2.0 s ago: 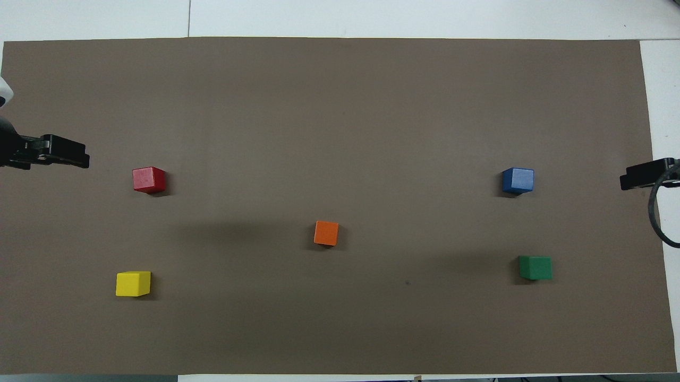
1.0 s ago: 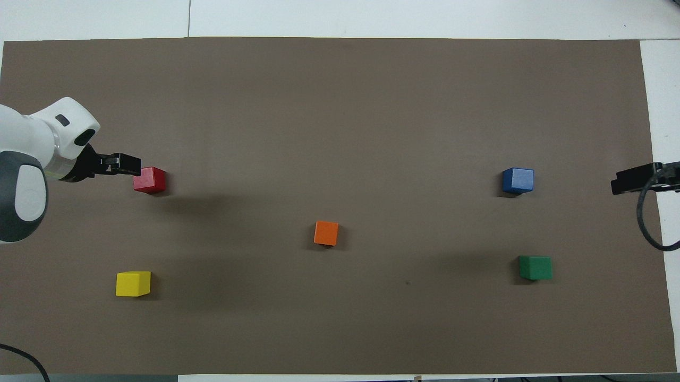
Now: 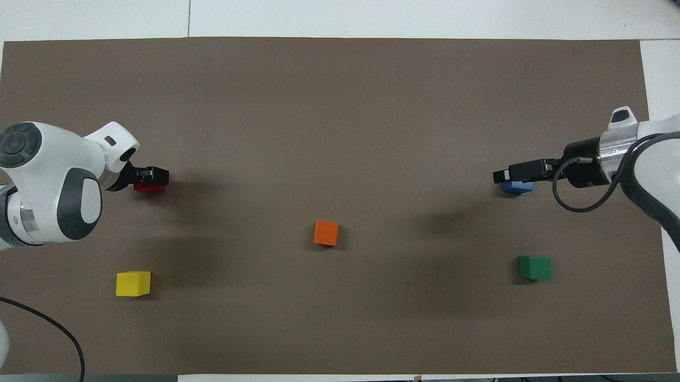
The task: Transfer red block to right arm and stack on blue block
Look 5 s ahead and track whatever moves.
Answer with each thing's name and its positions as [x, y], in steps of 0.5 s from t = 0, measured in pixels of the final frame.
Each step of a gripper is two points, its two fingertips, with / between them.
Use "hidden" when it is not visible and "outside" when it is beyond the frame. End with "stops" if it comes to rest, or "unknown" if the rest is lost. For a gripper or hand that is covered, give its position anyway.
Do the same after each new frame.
red block: [150, 179] [143, 180] [170, 174] [225, 168] [283, 181] [325, 192] [319, 203] [325, 209] [328, 211] [326, 207] [333, 199]
robot's left gripper: [159, 178]/[121, 180] [156, 182]/[135, 186] [172, 154]/[150, 170] [234, 155]/[219, 182] [293, 169]/[287, 200] [332, 172]/[336, 203] [322, 189]/[326, 220] [332, 196]/[336, 226] [331, 195]/[335, 225] [309, 175]/[321, 229] [195, 162]/[199, 221]
robot's right gripper: [520, 177]/[495, 177] [477, 173]/[467, 171] [433, 182]/[436, 180] [376, 196]/[392, 192] [349, 212]/[378, 208] [322, 216]/[356, 211] [320, 206]/[356, 202] [311, 208]/[347, 202] [311, 206]/[332, 201] [312, 200]/[333, 196] [316, 191]/[332, 185]

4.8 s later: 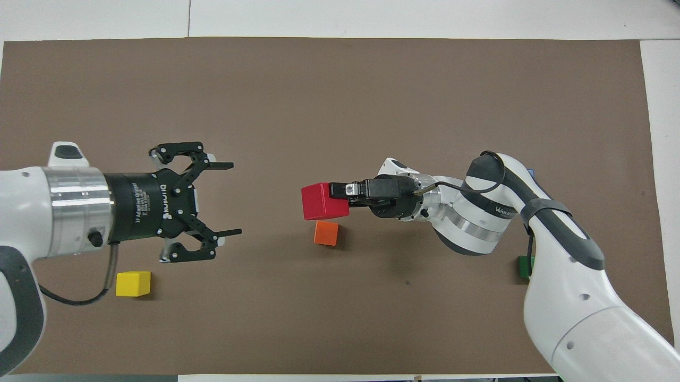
red block: [325, 201] [350, 197] [406, 204] [485, 211] [530, 202] [540, 184] [535, 176] [532, 174] stops
robot's left gripper: [235, 168]/[244, 227] [137, 163]/[129, 217] [99, 160]/[63, 199] [74, 152]/[19, 169] [117, 179]/[62, 188] [105, 173]/[51, 180] [106, 171]/[52, 178] [85, 160]/[27, 162] stops
robot's right gripper: [311, 195]/[330, 190] [345, 190]/[353, 184] [403, 200]/[398, 200] [484, 205]/[466, 208] [548, 185]/[522, 188] [550, 173]/[525, 174] [547, 169]/[523, 168] [544, 167]/[520, 166] [542, 168]/[518, 166] [555, 170]/[514, 167] [586, 156]/[539, 158]

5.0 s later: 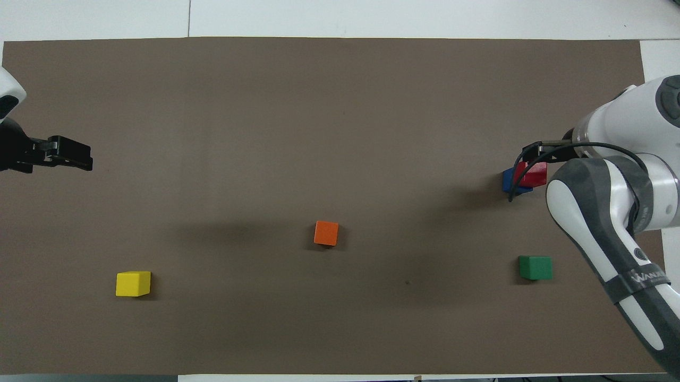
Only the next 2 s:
robot's right gripper: [588, 156]/[540, 158] [629, 165]/[574, 171] [655, 190]/[599, 193] [666, 185]/[608, 190] [669, 181]/[610, 186]

